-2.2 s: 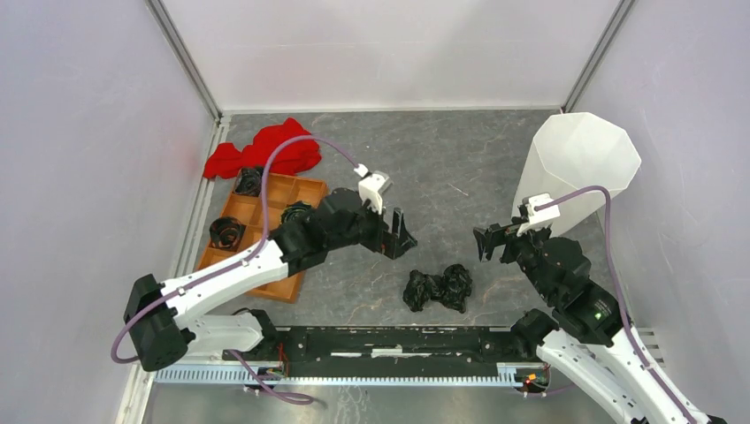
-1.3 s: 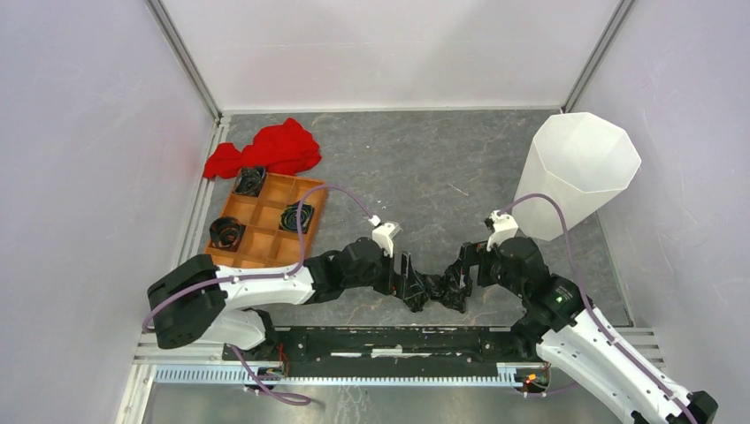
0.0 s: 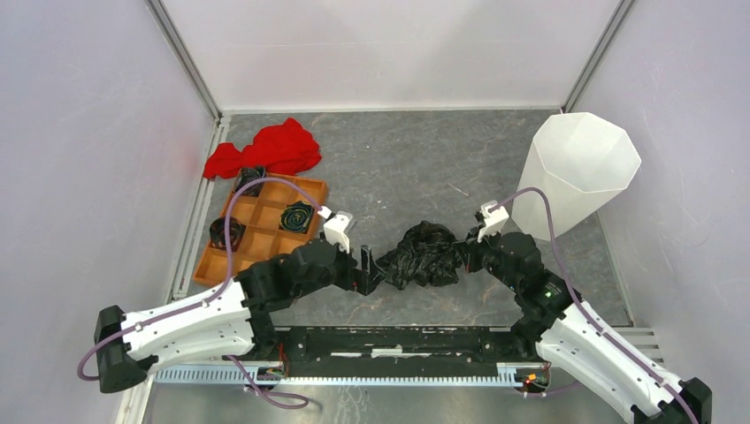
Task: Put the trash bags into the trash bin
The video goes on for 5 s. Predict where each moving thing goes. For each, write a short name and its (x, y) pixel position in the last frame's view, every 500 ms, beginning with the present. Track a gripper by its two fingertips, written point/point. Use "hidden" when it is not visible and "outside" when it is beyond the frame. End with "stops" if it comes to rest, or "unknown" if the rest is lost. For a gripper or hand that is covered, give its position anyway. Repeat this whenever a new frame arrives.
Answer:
black trash bag: (422, 257) (416, 265) (411, 277) (398, 243) (384, 202) (384, 227) (384, 255) (388, 257) (382, 250) (411, 244) (432, 244)
robot's left gripper: (358, 262)/(385, 272) (382, 238)/(409, 252) (390, 243)/(415, 260) (392, 239)/(392, 239) (384, 172)/(384, 172) (375, 242)/(375, 242) (391, 214)/(391, 214) (393, 216)/(393, 216) (395, 212)/(395, 212) (369, 205)/(393, 210) (351, 251)/(376, 252)
robot's right gripper: (453, 243)/(453, 243) (434, 246)/(434, 246) (427, 256)/(427, 256) (428, 253)/(432, 246) (430, 238)/(452, 221) (420, 264)/(437, 248) (401, 258)/(414, 239) (401, 249)/(410, 232) (397, 249)/(401, 236) (441, 221)/(441, 221) (484, 244)/(484, 244)

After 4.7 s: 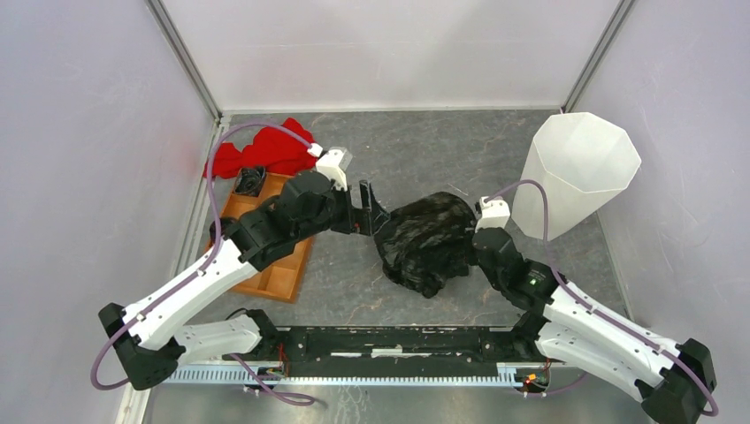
black trash bag: (427, 242) (434, 244) (436, 246) (436, 247) (436, 247) (438, 248) (437, 247) (414, 183) (389, 216) (390, 216) (391, 250)
robot's left gripper: (357, 210)/(388, 215) (363, 266)/(379, 264) (395, 275)/(402, 274) (388, 278)/(402, 276) (392, 289)/(395, 289) (405, 287)/(413, 286) (412, 278)/(412, 278) (374, 210)/(374, 210) (344, 188)/(344, 188) (349, 199)/(349, 199) (333, 259)/(333, 259)
robot's right gripper: (466, 237)/(466, 237) (483, 242)/(483, 242) (476, 242)/(476, 242) (477, 242)/(477, 242) (476, 243)/(476, 243) (475, 243)/(475, 243) (474, 245)/(474, 245) (458, 213)/(458, 213) (437, 210)/(437, 210) (442, 199)/(442, 199) (455, 273)/(455, 273)

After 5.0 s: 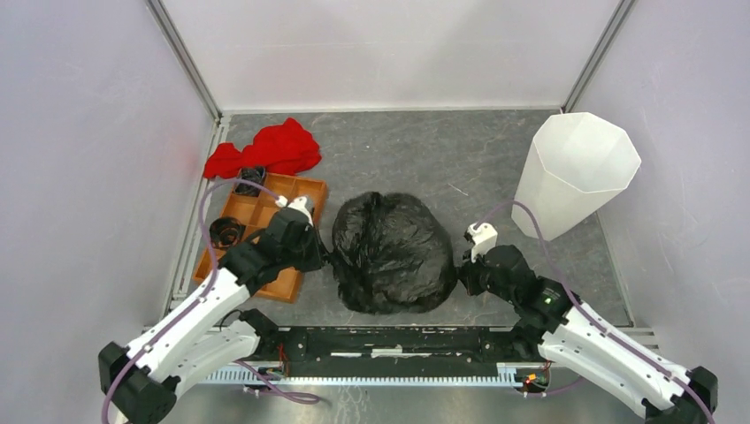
black trash bag: (391, 253) (382, 194) (376, 237) (376, 254) (379, 254) (374, 251) (373, 243) (375, 207) stops
robot's left gripper: (332, 257)/(332, 257) (319, 207)/(319, 207) (324, 238)/(324, 238) (316, 221)/(342, 221) (354, 171)/(382, 183) (387, 206)/(403, 220) (366, 202)/(368, 202) (347, 165)/(347, 165) (357, 168)/(357, 168) (358, 173)/(358, 173) (359, 174)/(359, 174)
robot's right gripper: (455, 272)/(455, 272) (454, 225)/(454, 225) (437, 257)/(437, 257) (440, 202)/(440, 202) (437, 200)/(437, 200) (434, 184)/(434, 184) (437, 175)/(437, 175) (417, 153)/(451, 139) (407, 209)/(432, 202) (397, 224)/(415, 222) (399, 225)/(412, 224)

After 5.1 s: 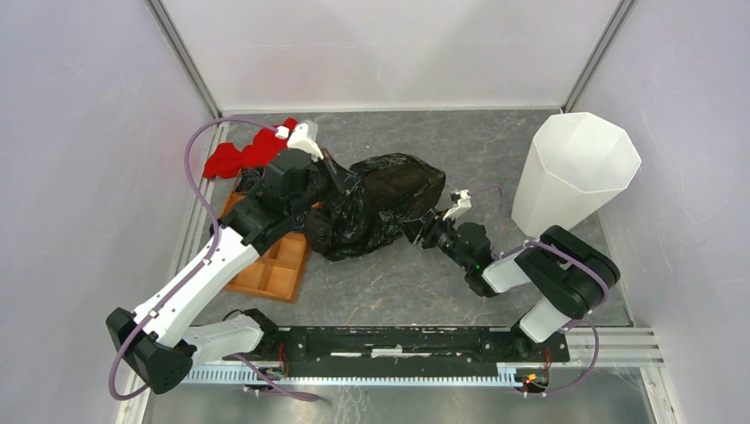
black trash bag: (370, 205) (380, 172) (397, 109) (369, 200) (365, 170) (360, 193) (355, 220) (355, 222) (355, 221) (357, 219) (346, 219)
white trash bin: (573, 173) (573, 173) (573, 173) (573, 173) (573, 173) (573, 173) (573, 173) (573, 173) (575, 177) (544, 163) (468, 169)
robot's left gripper: (358, 176)/(358, 176) (342, 147)/(342, 147) (307, 104)/(307, 104) (315, 205)/(315, 205) (317, 192)/(317, 192) (280, 160)/(280, 160) (300, 179)/(300, 179) (303, 180)/(303, 180) (303, 180)/(303, 180) (300, 170)/(300, 170) (277, 157)/(277, 157)
robot's right gripper: (398, 222)/(409, 221) (430, 164)/(430, 164) (474, 108)/(474, 108) (445, 192)/(445, 192) (452, 205)/(452, 205) (451, 189)/(455, 187) (471, 151)/(505, 138) (525, 167)/(560, 158) (537, 163)/(550, 160) (492, 162)/(493, 162) (434, 173)/(434, 172)

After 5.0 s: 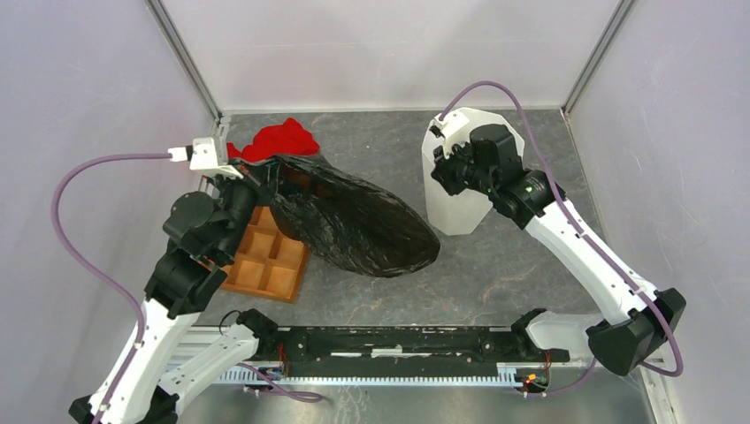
black trash bag: (348, 219) (319, 213) (301, 215) (300, 221) (308, 222) (301, 218) (302, 212) (354, 172) (421, 115) (432, 109) (425, 120)
white trash bin: (469, 169) (448, 171) stops
robot's left gripper: (279, 157)/(279, 157) (262, 150)/(262, 150) (263, 142)/(263, 142) (269, 142)/(269, 142) (295, 145)/(295, 145) (303, 145)/(303, 145) (294, 145)/(296, 145) (223, 153)/(259, 156) (236, 143)/(273, 142) (356, 114)/(385, 113) (361, 129)/(389, 125)
robot's right gripper: (434, 173)/(435, 172) (417, 178)/(418, 178) (411, 183)/(427, 166) (386, 201)/(401, 172) (324, 242)/(339, 210) (286, 238)/(317, 210) (317, 207)/(317, 207) (328, 132)/(328, 132) (455, 63)/(455, 63) (461, 75)/(461, 75) (407, 80)/(407, 80)

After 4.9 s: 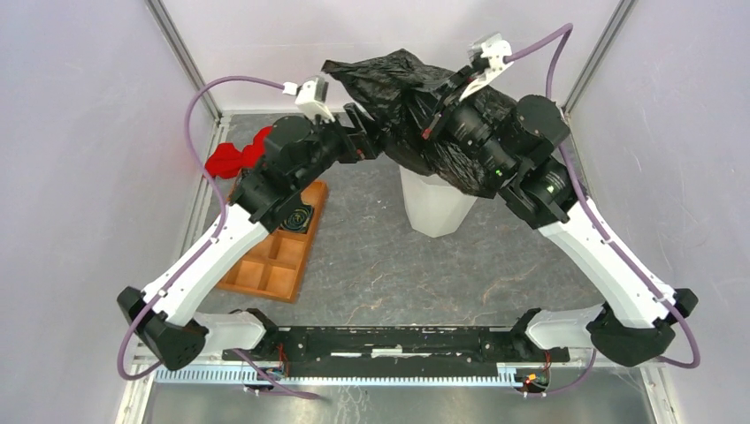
black trash bag: (424, 119) (427, 122) (444, 124) (456, 136) (455, 133) (450, 135) (443, 133) (440, 133) stops
robot's left gripper: (365, 131)/(393, 128) (365, 127)/(394, 124) (419, 128)/(436, 128) (381, 132)/(410, 136) (395, 148)/(418, 160) (423, 137)/(442, 144) (423, 136)/(423, 136) (403, 137)/(403, 137) (406, 141)/(406, 141) (424, 130)/(424, 130) (430, 138)/(430, 138)
robot's right gripper: (401, 82)/(401, 82) (405, 83)/(405, 83) (406, 81)/(406, 81) (419, 100)/(419, 100) (421, 97)/(421, 97) (408, 100)/(408, 100) (407, 112)/(425, 108) (476, 130)/(518, 116) (460, 128)/(478, 123) (440, 156)/(451, 152) (435, 175)/(449, 169)

